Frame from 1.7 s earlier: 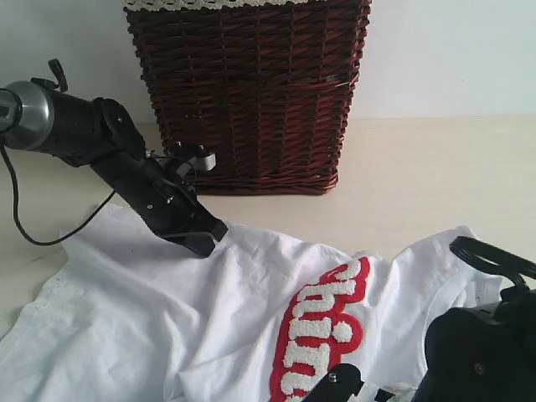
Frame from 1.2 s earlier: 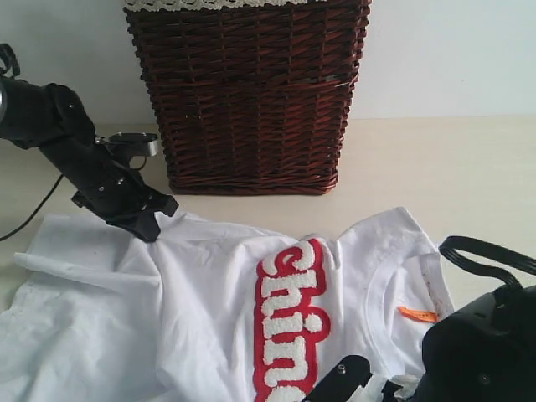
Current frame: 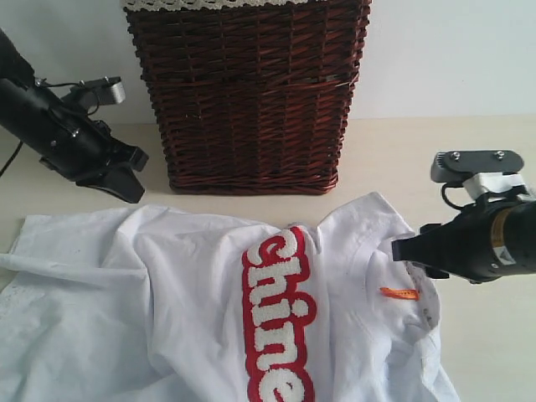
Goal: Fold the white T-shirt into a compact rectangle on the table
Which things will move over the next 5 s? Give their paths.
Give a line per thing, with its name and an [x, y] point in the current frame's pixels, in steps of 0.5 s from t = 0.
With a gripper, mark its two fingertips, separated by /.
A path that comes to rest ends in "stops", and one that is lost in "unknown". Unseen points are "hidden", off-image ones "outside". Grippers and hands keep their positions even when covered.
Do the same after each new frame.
white T-shirt: [228, 317] [229, 318] [230, 319] [222, 321] [213, 322] [218, 322] [218, 322] [222, 321] [230, 319] [234, 318] [245, 314]
robot's left gripper: [138, 197]/[138, 197] [135, 191]/[136, 191] [146, 188]/[147, 188] [164, 191]/[164, 191] [250, 220]/[251, 221] [214, 233]/[215, 233] [208, 238]/[209, 238] [172, 192]/[172, 192] [177, 190]/[178, 190] [178, 189]/[178, 189] [181, 193]/[181, 193]
robot's right gripper: [409, 258]/[448, 257] [408, 275]/[410, 275] [369, 255]/[371, 254] outside outside [394, 375]/[427, 320] [382, 281]/[382, 281] [385, 315]/[385, 315] [399, 260]/[400, 259] [393, 251]/[393, 250] [408, 276]/[409, 275]

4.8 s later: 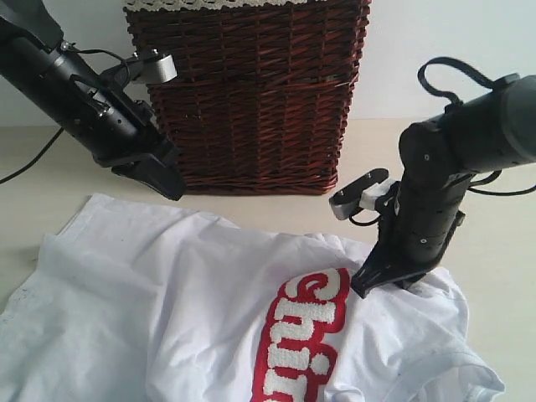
white T-shirt: [234, 318] [261, 307] [270, 301] [278, 299] [286, 296] [294, 292] [296, 291] [296, 291] [296, 293] [296, 296] [296, 299]
robot's left gripper: [179, 194]/[180, 194] [181, 192]/[182, 192] [182, 190]/[183, 190] [157, 241]/[158, 241] [152, 238]/[152, 238] [102, 216]/[102, 216] [140, 271]/[147, 279] [53, 390]/outside [47, 374]/outside [58, 378]/[59, 389] outside
robot's right gripper: [394, 288]/[394, 287] [419, 244]/[419, 244] [421, 194]/[421, 194] [414, 195]/[423, 187] [428, 270]/[428, 269] [442, 213]/[442, 213] [416, 185]/[435, 173] [403, 198]/[426, 190] [385, 189]/[407, 183] [384, 188]/[405, 181] [383, 185]/[404, 178]

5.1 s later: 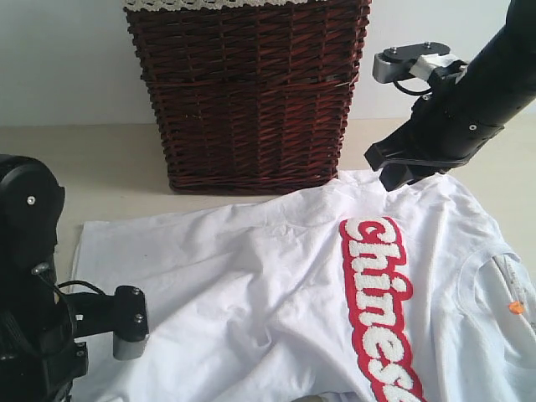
white T-shirt: [296, 300] [298, 300] [298, 300] [298, 300] [300, 298] [302, 297] [304, 296] [304, 296] [307, 295] [308, 295] [312, 294]
robot's left gripper: outside [42, 316]/[61, 360] outside [80, 378]/outside [119, 344]/[119, 349] [40, 237]/[67, 263] outside [34, 386]/outside [58, 333]/[59, 372] [60, 319]/[59, 345] [77, 312]/[77, 313]

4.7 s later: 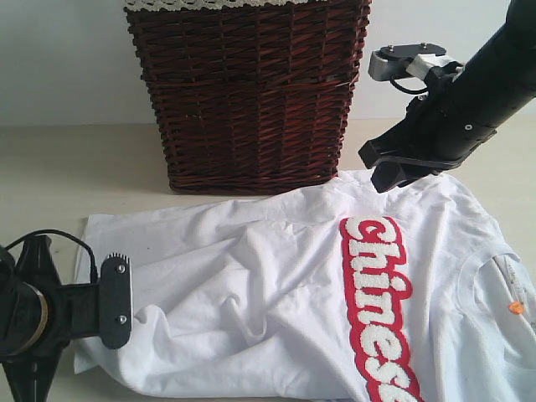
white T-shirt: [308, 295] [315, 293] [316, 293] [314, 293] [312, 294] [312, 294] [312, 294] [312, 294] [311, 294] [319, 301] [324, 306]
robot's left gripper: [61, 324]/[61, 326] [117, 292]/[117, 293] [133, 273]/[134, 276] [128, 253]/[153, 265] [133, 281]/[157, 288] [100, 278]/[148, 289] [122, 341]/[143, 350] [125, 366]/outside [139, 386]/[140, 389] outside outside

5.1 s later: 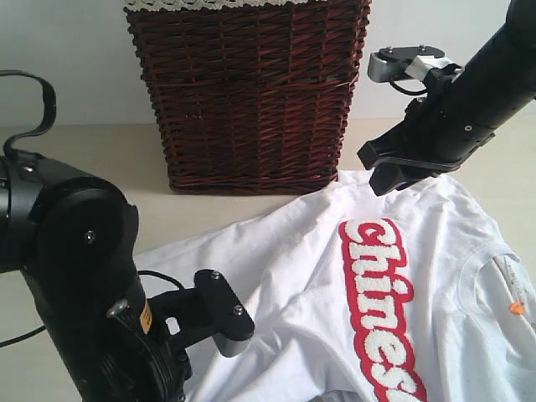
white T-shirt: [323, 306] [323, 306] [323, 306] [295, 303] [283, 301] stops
robot's left gripper: outside [134, 307]/[149, 329] [101, 306]/[102, 307] [72, 249]/[72, 249] [89, 191]/[90, 192] [125, 391]/[126, 392] outside outside [87, 365]/outside [84, 328]/[110, 361] [60, 310]/[91, 336]
robot's right gripper: [371, 189]/[393, 184] [371, 190]/[392, 185] [378, 188]/[385, 186] [382, 188]/[382, 187] [382, 189]/[383, 189] [381, 197]/[382, 197] [376, 197]/[376, 197] stops

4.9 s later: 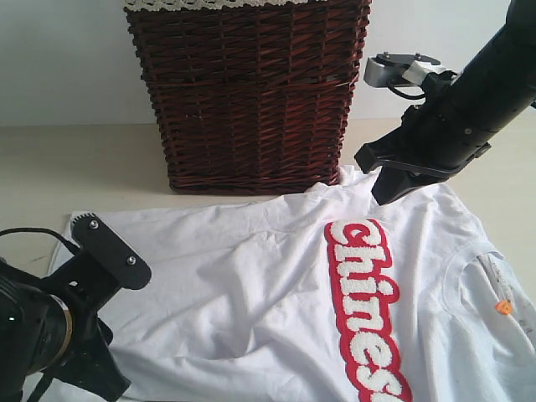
robot's left gripper: [65, 311]/[94, 339] [49, 313]/[82, 347] outside outside outside outside outside outside outside outside [12, 375]/outside

